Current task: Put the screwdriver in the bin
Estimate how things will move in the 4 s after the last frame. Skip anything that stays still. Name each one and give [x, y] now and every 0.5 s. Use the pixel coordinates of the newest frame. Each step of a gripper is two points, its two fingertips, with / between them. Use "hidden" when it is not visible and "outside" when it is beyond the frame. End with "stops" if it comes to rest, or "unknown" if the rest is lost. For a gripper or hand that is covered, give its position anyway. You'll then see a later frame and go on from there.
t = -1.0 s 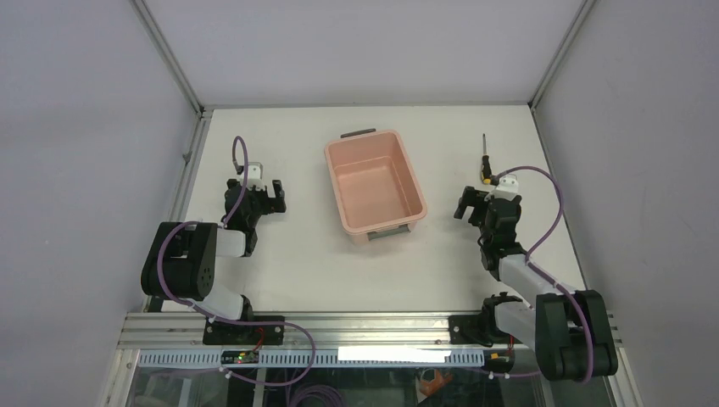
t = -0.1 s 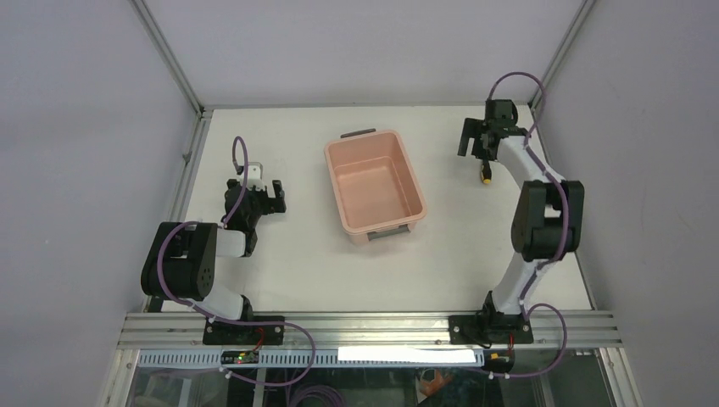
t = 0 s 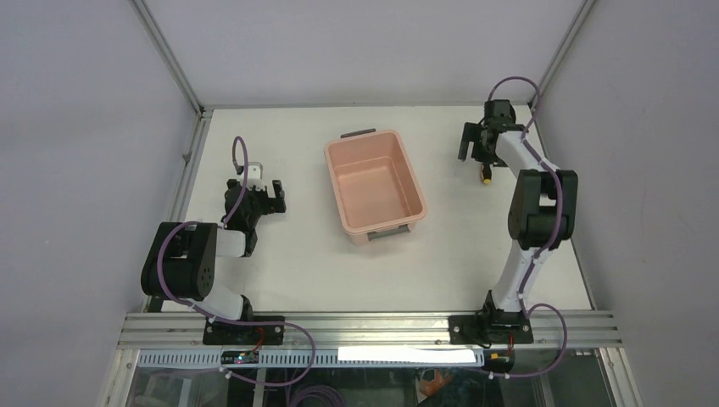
screwdriver with black and yellow handle: [485, 160] [484, 158] [491, 135] [417, 126] [375, 154] hidden [363, 200] stops
robot's right gripper: [465, 158]/[494, 163] [479, 173]/[483, 174] [483, 158]/[491, 160] [423, 143]/[432, 143] [373, 168]/[381, 166] [370, 216]/[377, 214] [359, 207]/[383, 202] [399, 142]/[434, 141] [483, 136]/[520, 144]

